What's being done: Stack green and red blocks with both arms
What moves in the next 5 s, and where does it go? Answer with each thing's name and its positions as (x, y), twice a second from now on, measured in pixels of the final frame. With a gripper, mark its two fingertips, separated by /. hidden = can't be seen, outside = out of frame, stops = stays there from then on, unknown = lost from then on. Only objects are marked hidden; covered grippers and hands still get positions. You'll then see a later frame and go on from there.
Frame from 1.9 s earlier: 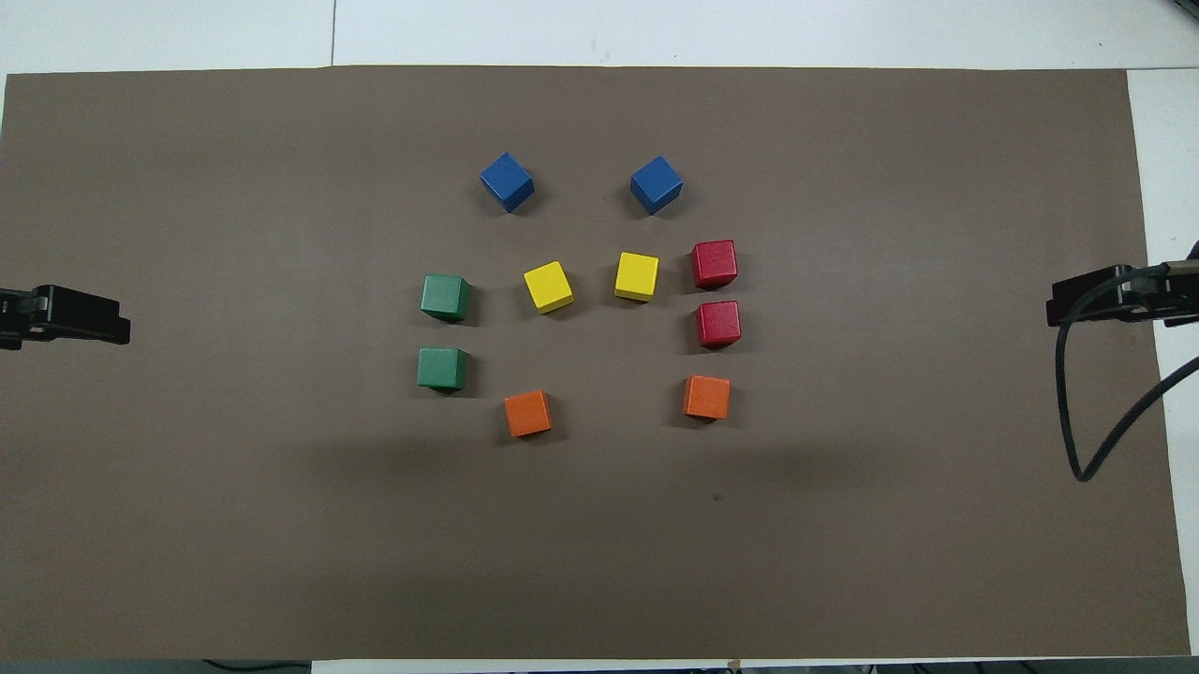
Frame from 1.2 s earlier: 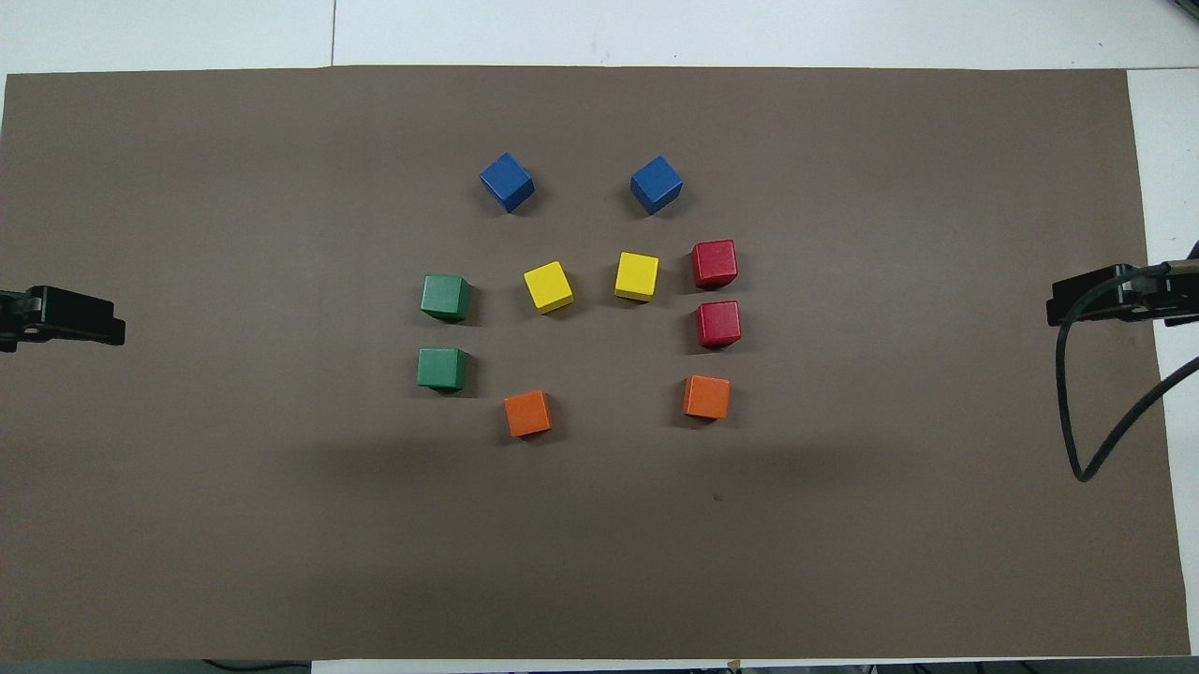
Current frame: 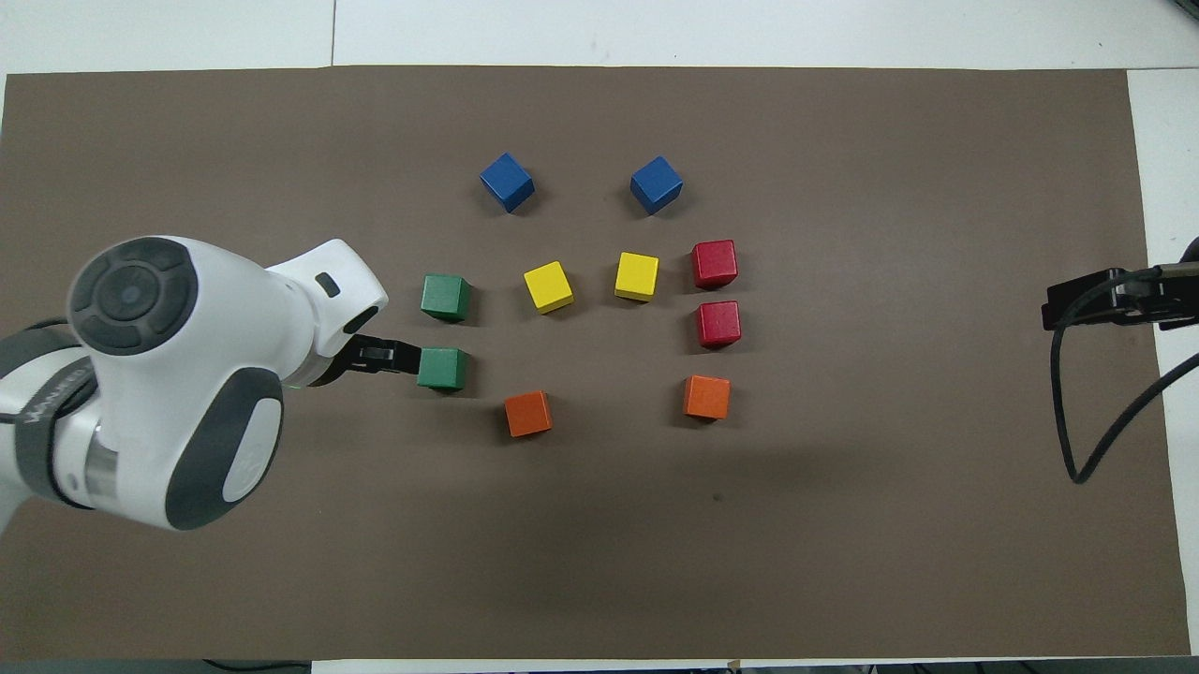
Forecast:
green block: (440, 369) (440, 369) (440, 369) (440, 369) (440, 369) (440, 369) (440, 369) (406, 360) (240, 370) (118, 391) (170, 412)
red block: (717, 324) (717, 324) (717, 324) (717, 324) (717, 324) (717, 324) (717, 324) (717, 324) (717, 324) (735, 314) (889, 254)
robot's left gripper: (400, 358)/(321, 351) (423, 352)/(351, 349) (443, 346)/(374, 347) (459, 351)/(393, 351) (469, 355)/(404, 357) (468, 353)/(410, 355) (463, 356)/(425, 357) (429, 345)/(390, 348) (273, 338)/(226, 339) (145, 378)/(101, 376) (196, 398)/(155, 395)
robot's right gripper: (1161, 317)/(1051, 318) (1128, 322)/(1022, 323) (963, 313)/(865, 304) (811, 296)/(731, 282) (782, 311)/(710, 304) (785, 317)/(713, 321) (773, 314)/(705, 318) (746, 311)/(681, 313) (735, 313)/(692, 314) (748, 306)/(709, 306) (910, 240)/(866, 244)

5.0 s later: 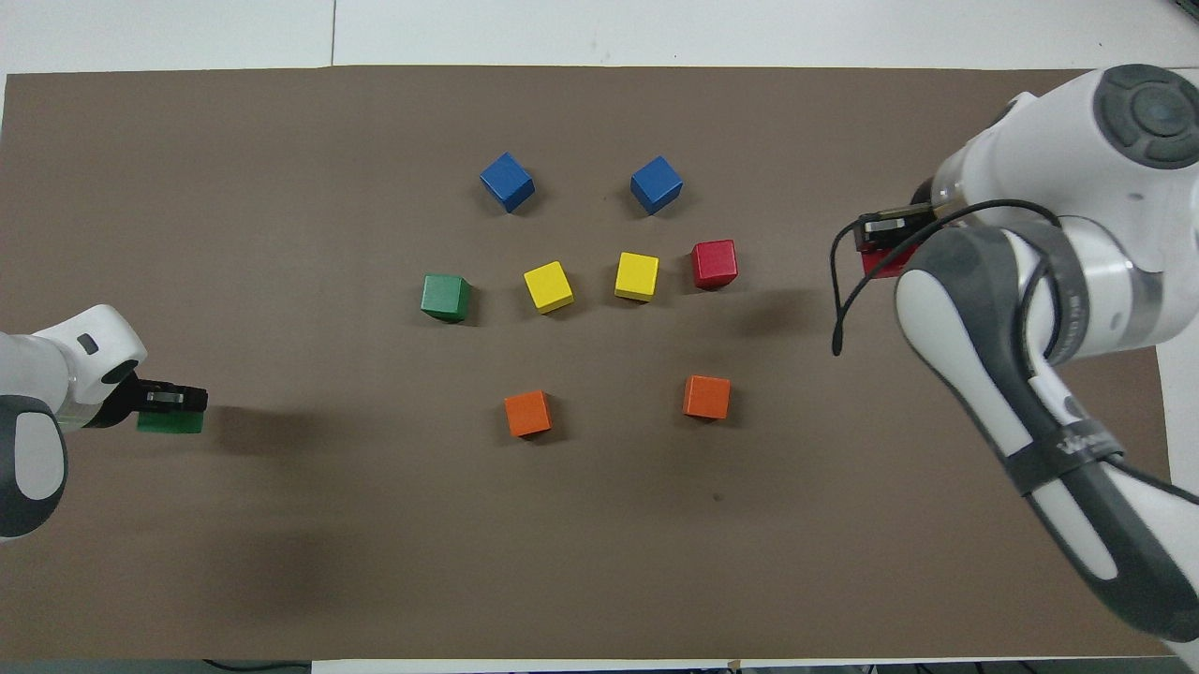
red block: (892, 253) (967, 265) (947, 276) (937, 279) (931, 279) (926, 279) (924, 279) (924, 279) (924, 279) hidden (924, 279)
robot's left gripper: (196, 398)/(155, 396) (201, 397)/(162, 396) (209, 401)/(171, 400) (209, 400)/(171, 397) (190, 375)/(123, 365) (233, 311)/(156, 298) (389, 279)/(314, 267) (455, 288)/(389, 272) (465, 295)/(402, 280) (472, 305)/(411, 291) (460, 304)/(425, 296)
robot's right gripper: (913, 240)/(869, 244) (986, 252)/(945, 258) (968, 263)/(929, 270) (958, 266)/(919, 272) (951, 267)/(914, 274) (948, 270)/(911, 276) (945, 274)/(909, 279) (955, 267)/(901, 274) (982, 254)/(913, 264) (897, 217)/(815, 214) (767, 203)/(692, 201)

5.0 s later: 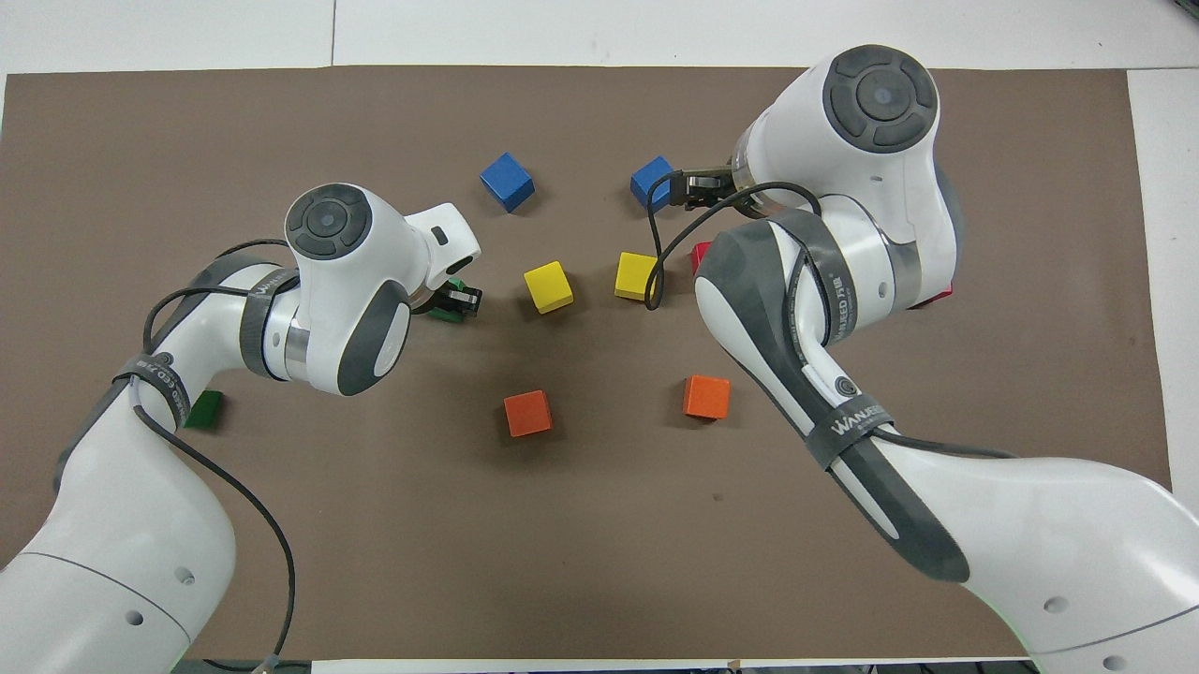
green block: (444, 298) (370, 279) (219, 301) (147, 345) (149, 370) (154, 387) (160, 392) stops
red block: (714, 264) (714, 264) (714, 264) (714, 264) (714, 264) (782, 243) (917, 219) (962, 234) (948, 253) (945, 263) (944, 266)
robot's left gripper: (460, 304)/(425, 296) (399, 286)/(360, 281) (242, 310)/(197, 304) (163, 358)/(122, 348) (162, 385)/(124, 374) (173, 395)/(136, 385) (180, 401)/(143, 390) (183, 403)/(137, 388) (173, 393)/(108, 371) (93, 328)/(10, 317) (136, 282)/(42, 298)
robot's right gripper: (767, 203)/(692, 201) (753, 220)/(683, 218) (761, 249)/(695, 253) (753, 255)/(688, 260) (748, 260)/(685, 266) (773, 256)/(734, 258) (972, 223)/(929, 227) (973, 242)/(933, 246) (964, 261)/(924, 265) (960, 269)/(921, 272) (957, 274)/(918, 277)

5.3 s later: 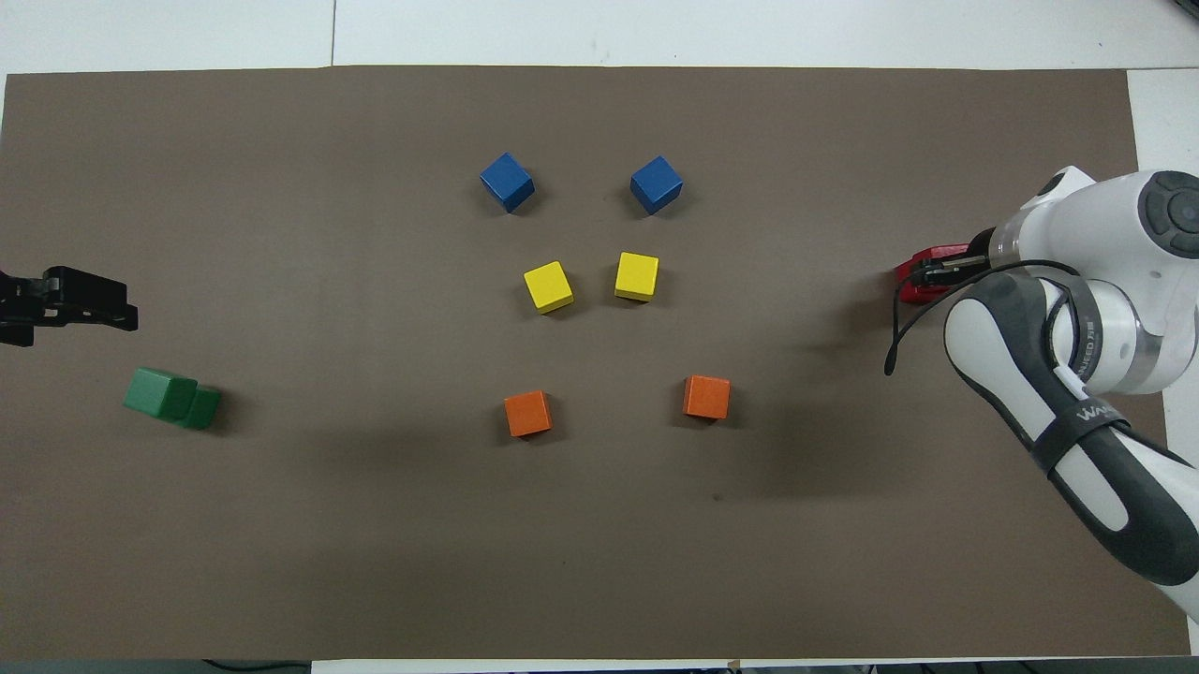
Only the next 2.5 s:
robot's right gripper: (958, 274)/(919, 277) (979, 271)/(911, 276) (1014, 264)/(936, 274) (1149, 322)/(1044, 337) (1191, 305)/(1081, 318) unknown

